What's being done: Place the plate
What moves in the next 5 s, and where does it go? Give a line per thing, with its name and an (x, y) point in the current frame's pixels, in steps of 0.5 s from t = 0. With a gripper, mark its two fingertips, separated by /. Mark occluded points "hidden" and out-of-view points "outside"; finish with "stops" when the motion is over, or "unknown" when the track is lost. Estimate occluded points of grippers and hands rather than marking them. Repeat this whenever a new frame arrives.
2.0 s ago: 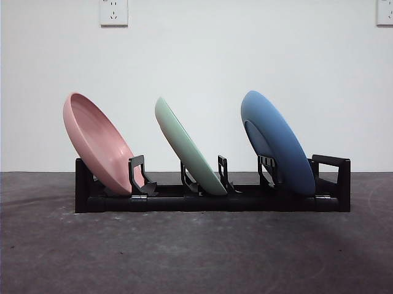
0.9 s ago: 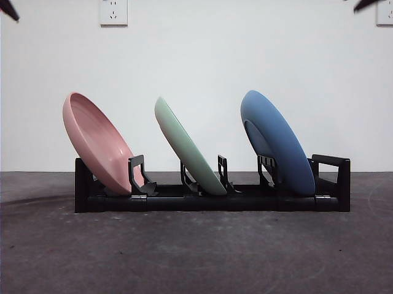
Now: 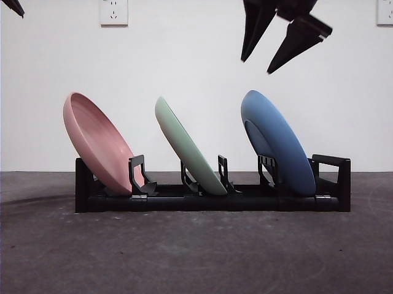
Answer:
blue plate: (278, 143) (278, 143) (275, 136) (277, 39) (319, 6) (262, 144) (212, 222) (198, 234) stops
left gripper: (21, 17)/(24, 14) (21, 17)/(24, 14) (21, 17)/(24, 14) (21, 17)/(24, 14) (21, 17)/(23, 15) (19, 19)/(21, 16) (18, 20)/(20, 17) outside outside (21, 59)/(60, 32) (60, 74)/(99, 71)
right gripper: (243, 61)/(268, 73) (241, 100)/(261, 103) (243, 100)/(249, 98) outside outside (190, 220)/(195, 209) (174, 245)/(182, 234) (148, 256)/(158, 238) (187, 173)/(204, 164) (273, 33)/(304, 45) (291, 30)/(322, 41)

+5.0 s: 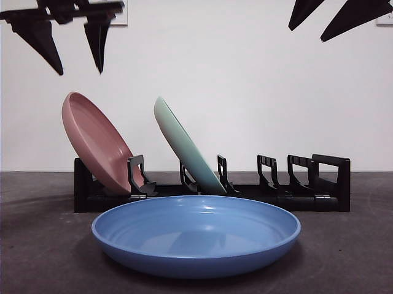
pink plate: (103, 145) (102, 144) (91, 125) (84, 79) (58, 59) (57, 76) (77, 121) (119, 169) (173, 207) (192, 223) (194, 225)
left gripper: (61, 75)/(101, 73) (60, 100)/(83, 102) (64, 80)/(68, 82) (54, 36)/(57, 37) (29, 13)/(32, 15) (10, 29)/(13, 28) (7, 83)/(11, 79) (39, 141)/(44, 138) (90, 184)/(95, 181) (91, 208)/(132, 191) (22, 65)/(60, 43)

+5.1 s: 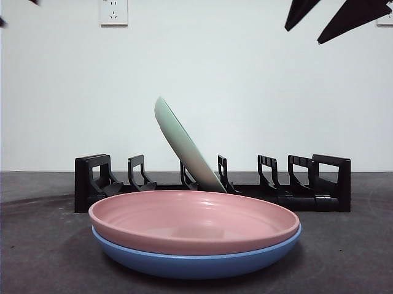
green plate: (189, 148) (189, 148) (189, 148) (186, 127) (182, 68) (200, 53) (224, 114) (193, 183) (171, 208) (197, 215) (197, 215)
right gripper: (287, 30)/(319, 43) (191, 40)/(222, 67) (157, 80)/(179, 93) (150, 85)/(162, 84) (151, 51)/(158, 50) outside (192, 94)/(200, 84) (182, 201)/(190, 189) (174, 246)/(182, 229) (142, 189)/(149, 178) (230, 46)/(250, 41)

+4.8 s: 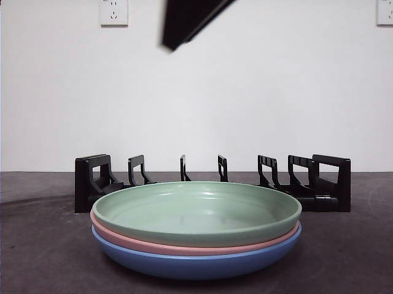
left gripper: outside (22, 21)/(25, 19) (22, 34)/(26, 31) outside outside outside outside outside outside outside outside
right gripper: (168, 49)/(187, 41) (334, 41)/(356, 40) (363, 51)/(367, 53) (363, 51)/(367, 53) (362, 51)/(366, 53) (363, 51)/(367, 53) outside outside outside outside outside

